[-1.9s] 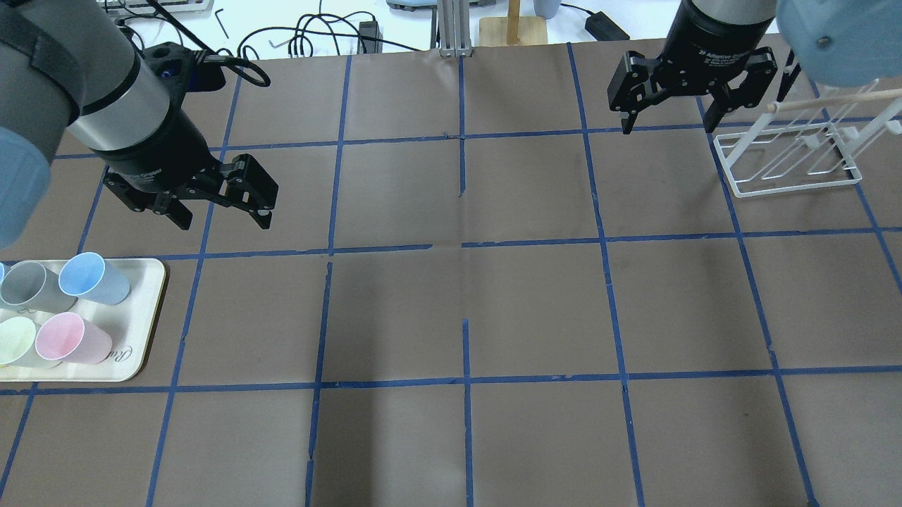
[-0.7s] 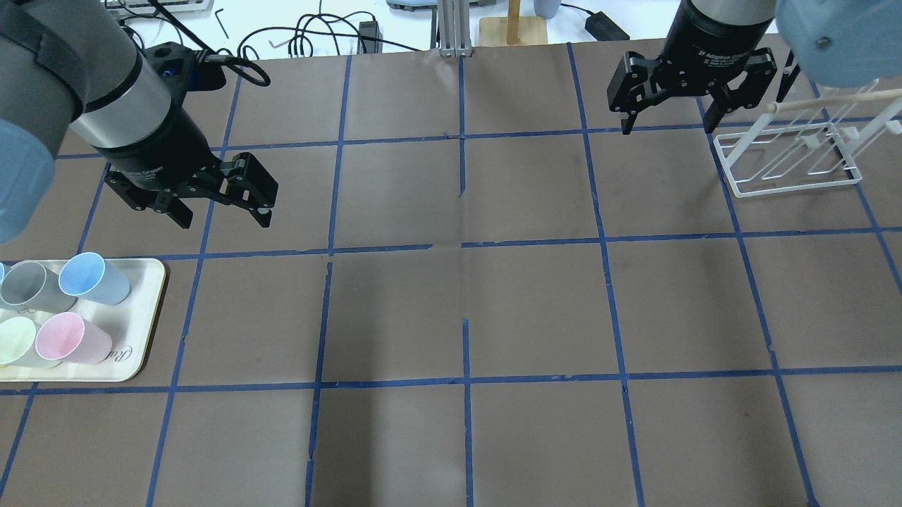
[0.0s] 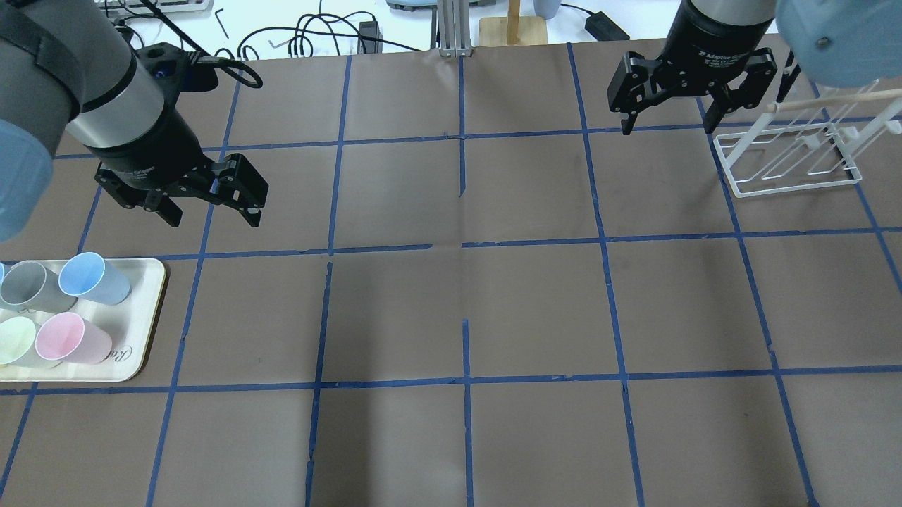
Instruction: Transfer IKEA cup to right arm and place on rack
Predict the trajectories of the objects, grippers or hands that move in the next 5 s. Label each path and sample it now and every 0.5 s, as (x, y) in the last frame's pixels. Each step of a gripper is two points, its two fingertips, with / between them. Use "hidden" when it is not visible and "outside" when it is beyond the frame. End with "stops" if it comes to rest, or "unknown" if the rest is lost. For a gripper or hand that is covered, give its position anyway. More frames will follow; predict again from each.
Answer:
light blue plastic cup: (94, 279) (94, 279) (94, 279) (94, 279) (94, 279) (94, 279) (94, 279) (94, 279) (94, 279) (94, 280) (112, 248)
robot's left gripper: (182, 220)/(254, 221) (143, 216)/(212, 219) (77, 208)/(137, 221) (21, 213)/(69, 234) (12, 222)/(52, 245) (25, 221)/(61, 246) (44, 232)/(74, 255) (51, 247)/(75, 267) (64, 256)/(85, 275) (77, 270)/(85, 276) (79, 263)/(80, 263)

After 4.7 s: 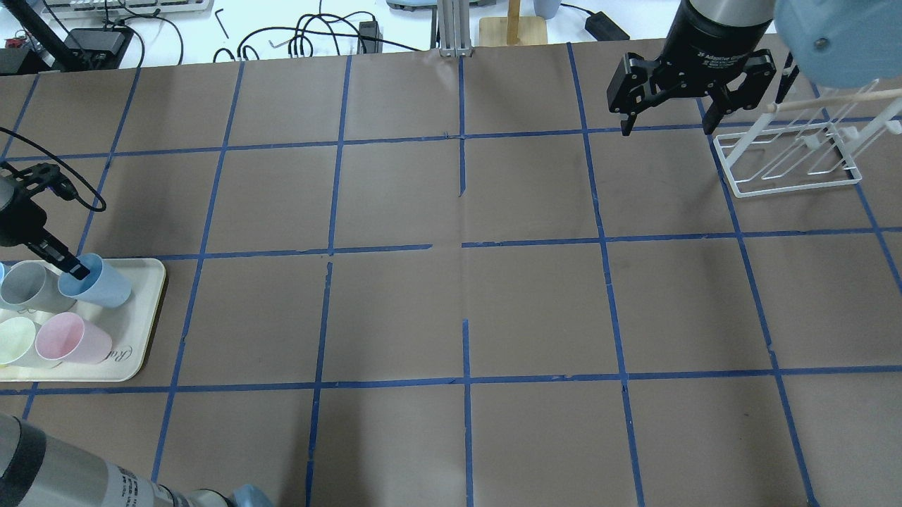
light blue plastic cup: (94, 280) (126, 224) (157, 169) (189, 113) (250, 102) (314, 94) (377, 85) (401, 85) (425, 91) (429, 96) (428, 103)
robot's left gripper: (81, 273)/(82, 274) (78, 246)/(79, 246) (103, 198)/(104, 198) (178, 136)/(178, 134) (270, 96)/(269, 93) (343, 105)/(342, 102) (385, 117)/(384, 115) (401, 113)/(400, 111) (427, 120)/(426, 118) stops
robot's right gripper: (628, 129)/(703, 128) (628, 126)/(702, 124) (615, 119)/(687, 117) (587, 118)/(649, 103) (556, 118)/(597, 81) (524, 109)/(549, 62) (518, 81)/(526, 19) (480, 62)/outside (432, 101)/(432, 34) (442, 132)/(441, 69) (439, 135)/(437, 83)

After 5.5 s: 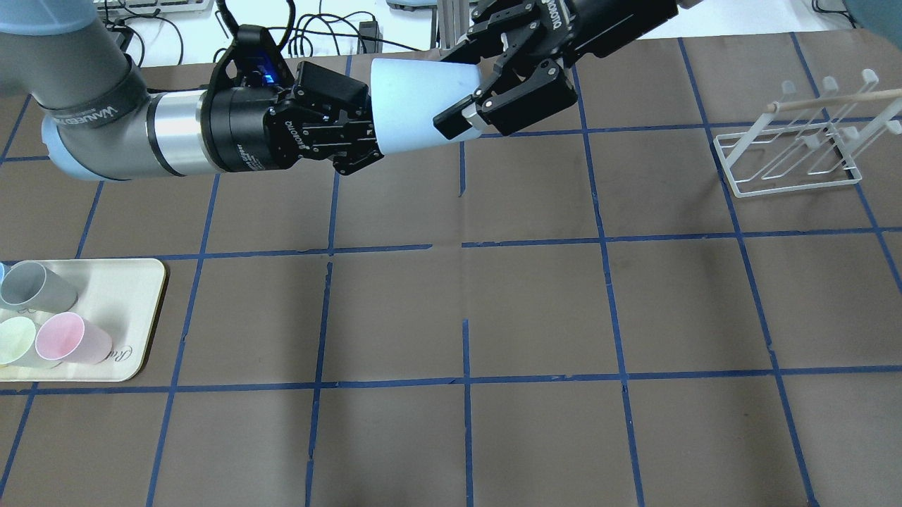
light blue plastic cup: (426, 104) (432, 97) (531, 72) (689, 104) (812, 118) (844, 120) (835, 124) (818, 128) (812, 131) (796, 156) (796, 156)
robot's left gripper: (428, 122)/(427, 115) (424, 135)/(413, 87) (395, 133)/(376, 66) (373, 105)/(352, 44) (341, 118)/(335, 58) (265, 174)/(300, 143) (199, 180)/(256, 157) (191, 181)/(254, 166) (213, 201)/(279, 188) (224, 222)/(294, 219) (212, 231)/(283, 227)
robot's right gripper: (439, 130)/(437, 79) (443, 123)/(441, 75) (540, 92)/(540, 50) (695, 119)/(695, 80) (832, 126)/(832, 89) (868, 123)/(869, 88) (845, 133)/(847, 101) (826, 135)/(831, 103) (819, 137)/(824, 104) (809, 111)/(818, 64) (766, 88)/(794, 38)

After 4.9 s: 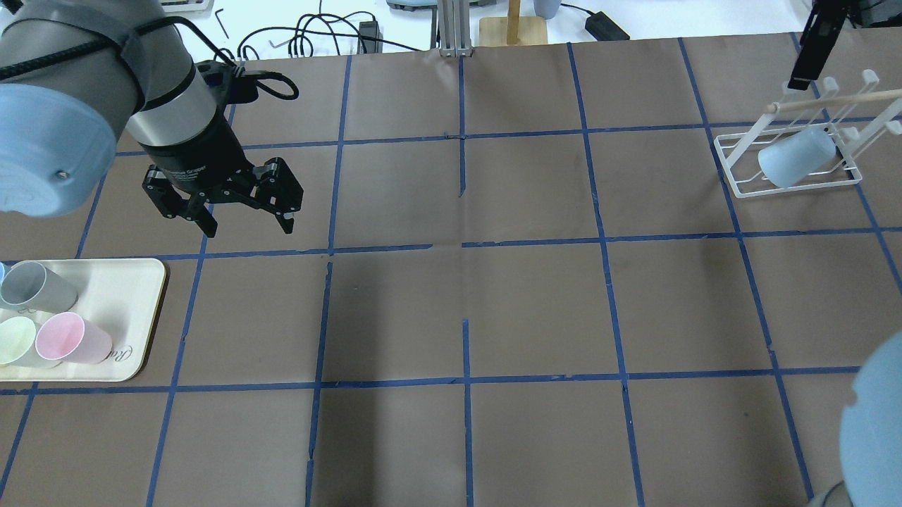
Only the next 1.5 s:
robot's left gripper: (217, 232)/(287, 228) (202, 229)/(274, 224) stops
robot's right gripper: (796, 85)/(815, 35) (653, 110)/(704, 68) (583, 143)/(645, 118) (614, 133)/(683, 119)

